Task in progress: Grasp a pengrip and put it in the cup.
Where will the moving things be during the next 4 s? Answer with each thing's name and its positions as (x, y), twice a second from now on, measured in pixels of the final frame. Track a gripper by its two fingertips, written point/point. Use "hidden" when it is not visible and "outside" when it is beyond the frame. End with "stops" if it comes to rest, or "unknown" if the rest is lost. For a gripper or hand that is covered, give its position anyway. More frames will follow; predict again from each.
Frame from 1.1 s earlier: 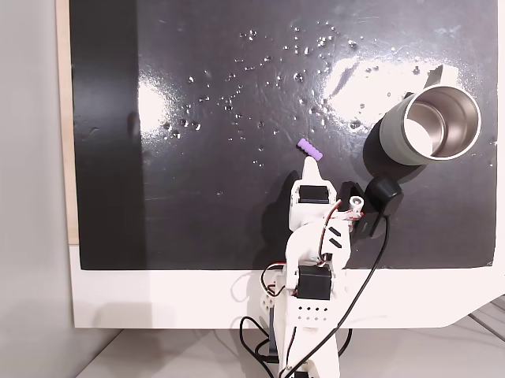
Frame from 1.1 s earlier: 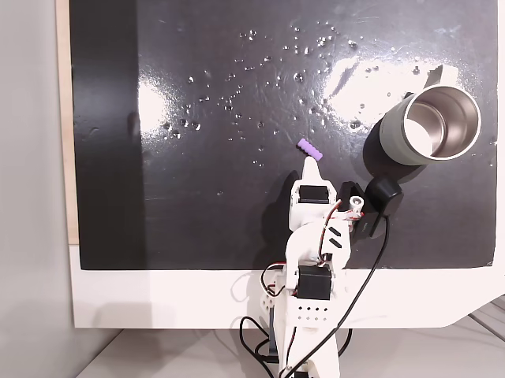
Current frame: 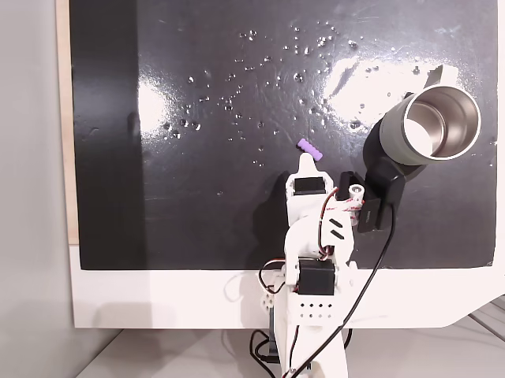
purple pen grip: (310, 150) (310, 150) hidden hidden hidden hidden (384, 134) (432, 143) (420, 140)
gripper: (309, 160)/(309, 160) (323, 162)/(323, 162) (315, 158)/(317, 138) (312, 158)/(315, 139) (311, 157)/(311, 155) (319, 137)/(319, 136) (386, 135)/(386, 134) (432, 146)/(433, 145) (437, 145)/(450, 120)

